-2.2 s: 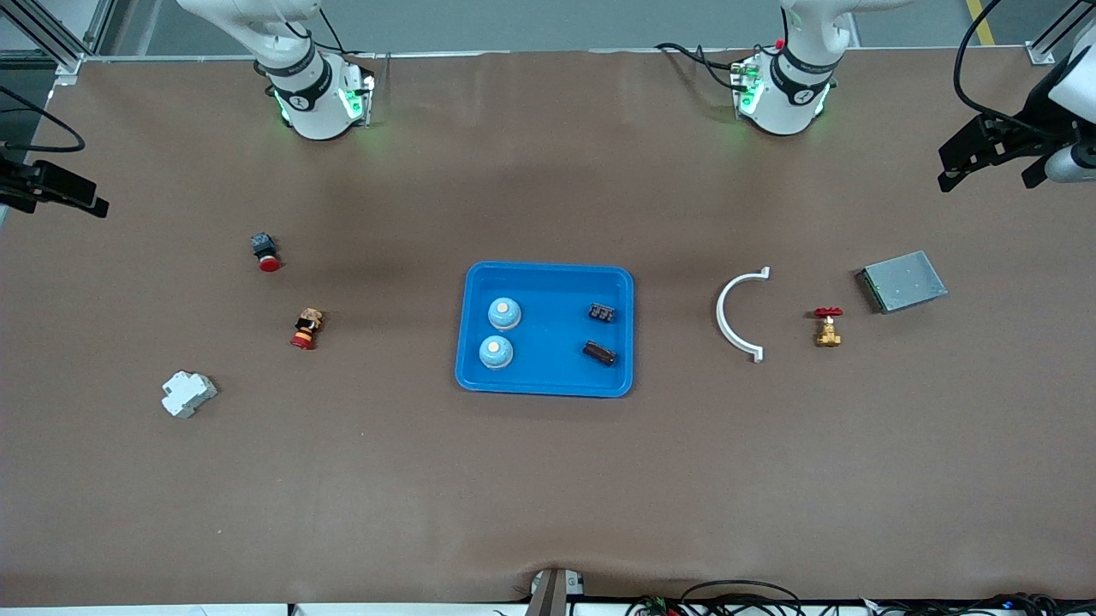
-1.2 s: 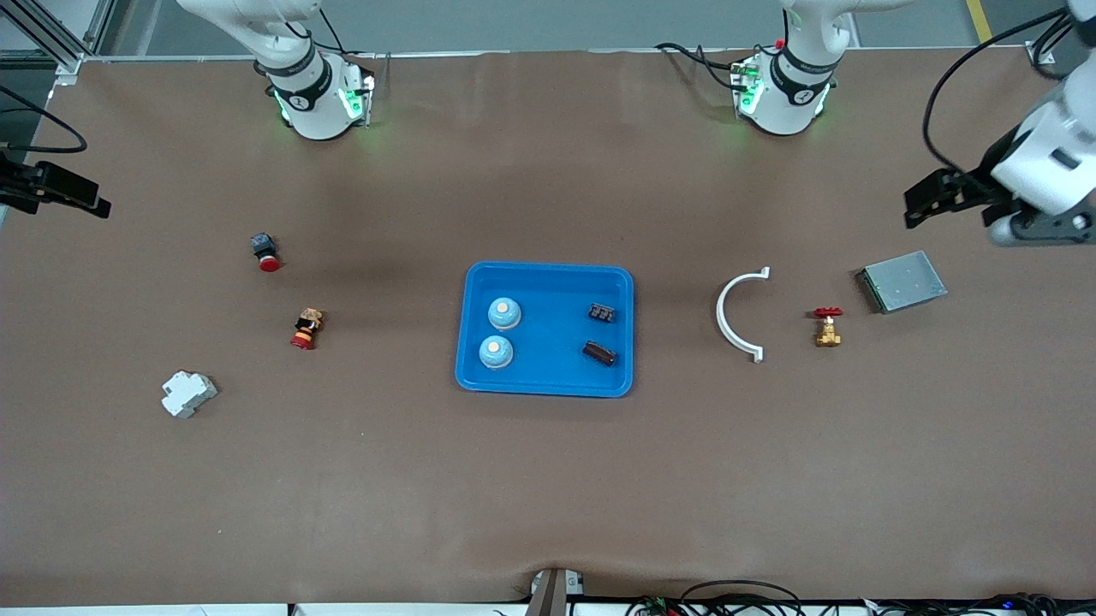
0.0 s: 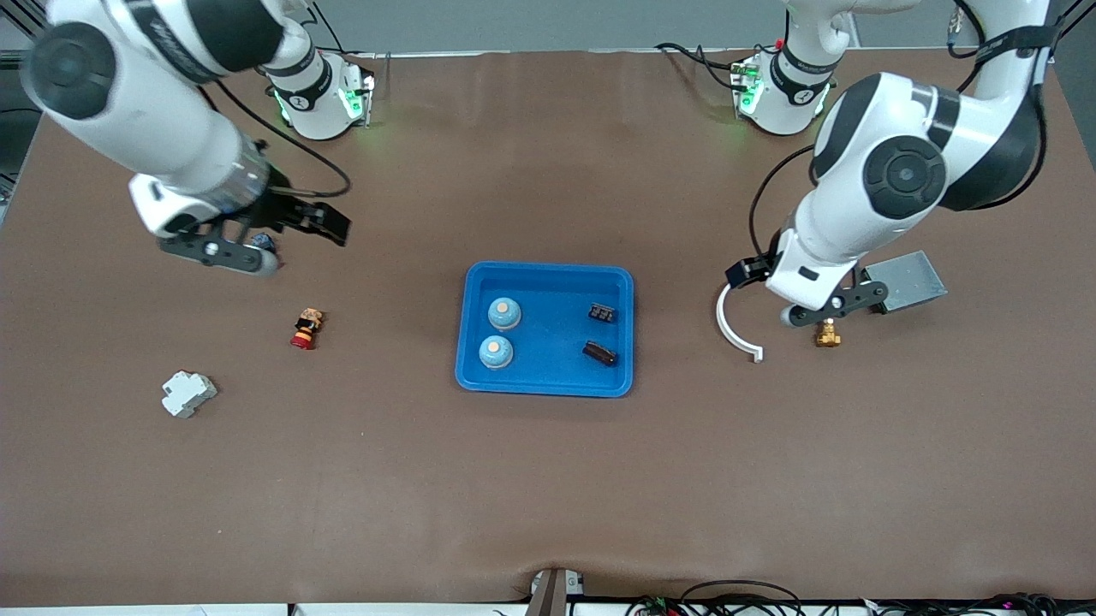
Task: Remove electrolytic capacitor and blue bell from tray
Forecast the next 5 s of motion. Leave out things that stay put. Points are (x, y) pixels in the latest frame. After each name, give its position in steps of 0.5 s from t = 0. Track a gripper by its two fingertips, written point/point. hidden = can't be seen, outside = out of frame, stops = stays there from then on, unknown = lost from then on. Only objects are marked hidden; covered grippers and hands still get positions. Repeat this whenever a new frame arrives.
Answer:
robot's left gripper: (741, 283)/(795, 266) (686, 291)/(734, 269) (661, 303)/(705, 278) (642, 315)/(681, 285) (615, 331)/(647, 297) (598, 327)/(617, 296) (594, 319)/(606, 295) (595, 317)/(603, 302) (610, 331)/(616, 317) (646, 322)/(654, 306) (682, 317)/(691, 301)
robot's right gripper: (286, 227)/(344, 239) (363, 254)/(417, 268) (418, 269)/(467, 281) (451, 280)/(498, 288) (468, 296)/(513, 303) (475, 308)/(518, 315) (479, 310)/(521, 316) (483, 310)/(525, 317) (490, 313)/(519, 317) (491, 313)/(519, 317) (481, 295)/(511, 299)

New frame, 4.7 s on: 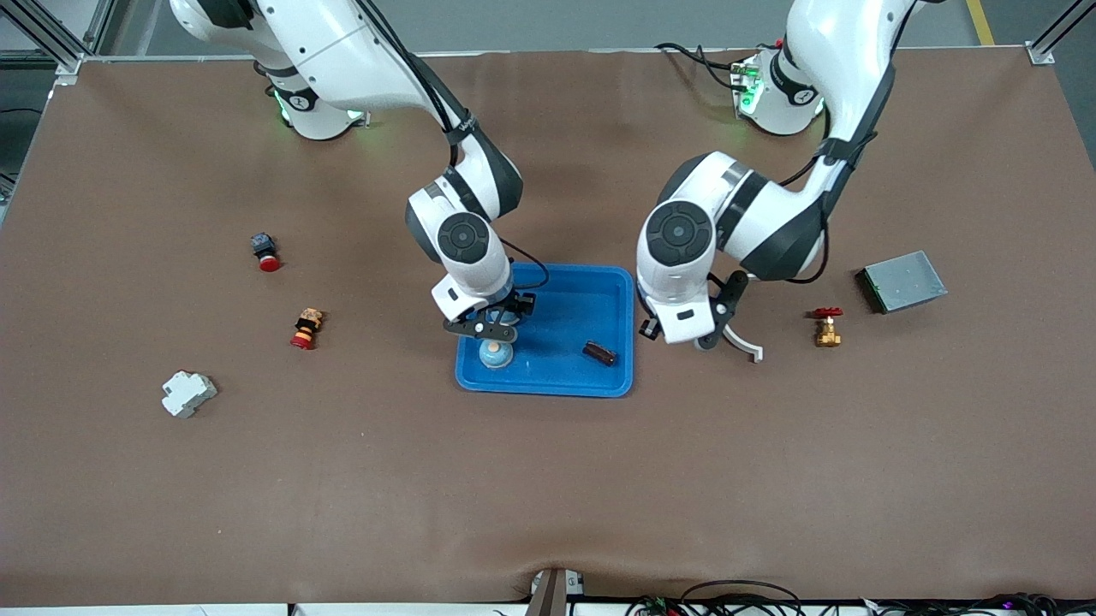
blue bell: (504, 311) (476, 296) (354, 289) (272, 292) (230, 310) (219, 326) (234, 335) (241, 339) (250, 342) stops
robot's left gripper: (660, 322)/(668, 306) (687, 313)/(697, 297) (731, 308)/(741, 291) (777, 301)/(788, 285) (795, 313)/(806, 299) (778, 319)/(788, 306) (772, 324)/(782, 311) (773, 325)/(783, 313) (771, 327)/(786, 311) (782, 340)/(811, 305) (745, 340)/(769, 300)
robot's right gripper: (490, 308)/(519, 312) (454, 293)/(486, 296) (330, 291)/(365, 289) (253, 296)/(288, 289) (199, 318)/(235, 310) (201, 333)/(234, 323) (215, 341)/(245, 332) (223, 344)/(252, 334) (231, 348)/(260, 338) (235, 348)/(263, 338) (225, 351)/(267, 337)

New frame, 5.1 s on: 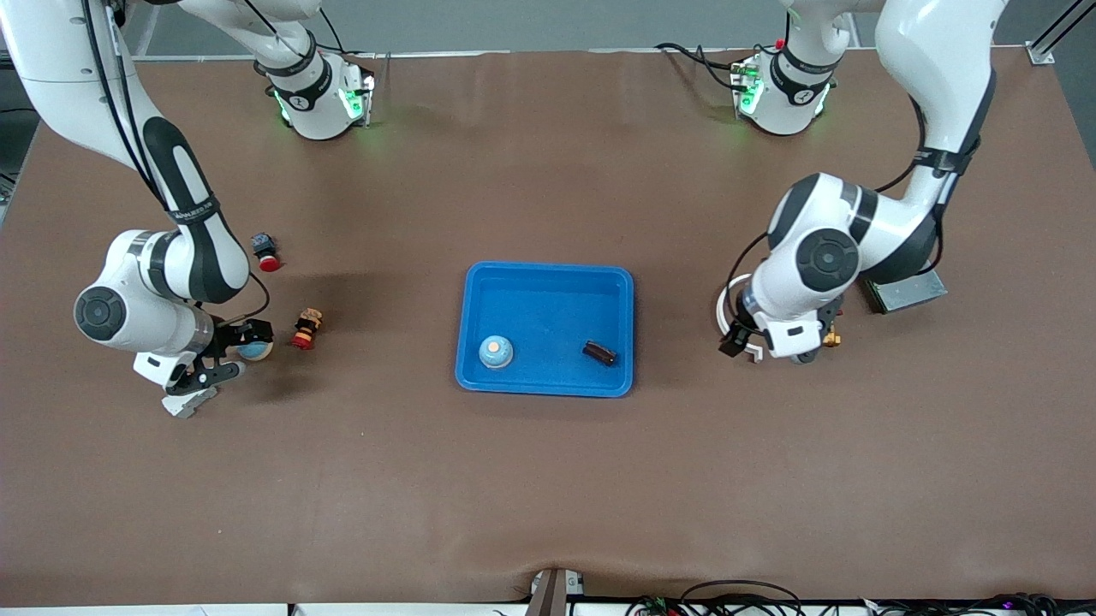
robot's left gripper: (728, 342)/(750, 300) (647, 354)/(664, 310) (608, 361)/(626, 321) (596, 364)/(612, 328) (594, 368)/(609, 335) (595, 359)/(604, 341) (596, 363)/(602, 349) (629, 366)/(635, 351) (709, 369)/(717, 353) (784, 383)/(793, 368) (836, 394)/(848, 381)
robot's right gripper: (224, 352)/(267, 338) (218, 344)/(264, 337) (278, 328)/(326, 337) (372, 311)/(419, 330) (434, 315)/(477, 336) (451, 329)/(492, 351) (466, 334)/(505, 356) (474, 335)/(512, 356) (476, 337)/(513, 358) (483, 341)/(509, 356) (486, 342)/(512, 356)

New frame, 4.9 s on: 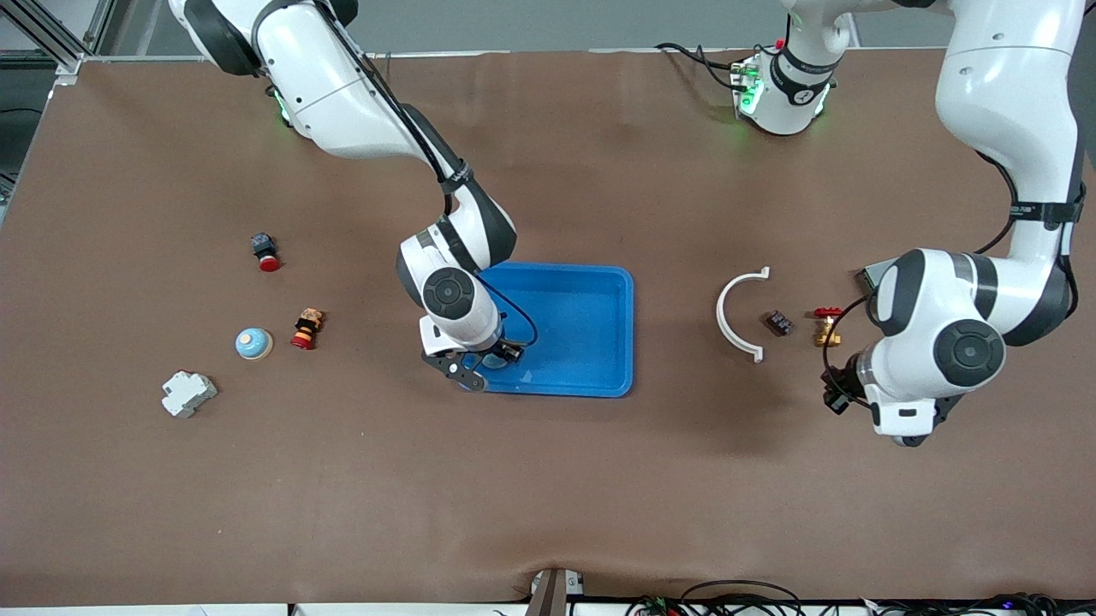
blue bell: (495, 352) (455, 345) (415, 337) (387, 339) (363, 344) (339, 350) (337, 351) (340, 351) stops
robot's left gripper: (833, 390)/(844, 377) (856, 394)/(867, 381) (861, 385)/(871, 373) (871, 363)/(880, 351) (871, 356)/(881, 344) (889, 374)/(916, 340) (928, 386)/(964, 347) (977, 391)/(1029, 361) (990, 389)/(1046, 360) (974, 386)/(1037, 364) (964, 382)/(1029, 363)
robot's right gripper: (484, 341)/(510, 356) (489, 334)/(517, 348) (419, 321)/(453, 334) (325, 329)/(361, 335) (307, 344)/(342, 347) (320, 345)/(352, 347) (323, 346)/(354, 348) stops

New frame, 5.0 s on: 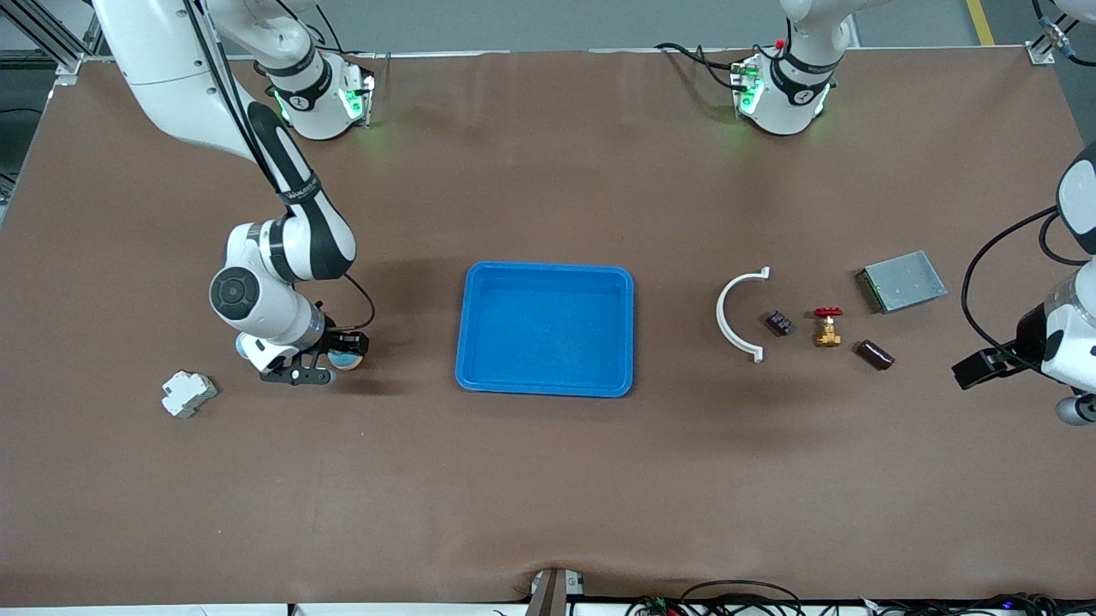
robot's left gripper: (964, 382)/(1029, 363) (955, 337)/(1020, 322) (949, 283)/(1018, 270) (943, 236)/(1012, 223) (926, 225)/(997, 218) (918, 196)/(992, 196) (918, 195)/(993, 195) (920, 200)/(993, 199) (919, 200)/(992, 199) (921, 201)/(994, 201) (924, 207)/(997, 206)
robot's right gripper: (330, 350)/(361, 351) (322, 350)/(365, 352) (306, 334)/(352, 335) (227, 300)/(280, 304) (181, 288)/(236, 289) (112, 242)/(171, 241) (56, 194)/(117, 196) (41, 193)/(109, 192) (41, 206)/(109, 206) stops

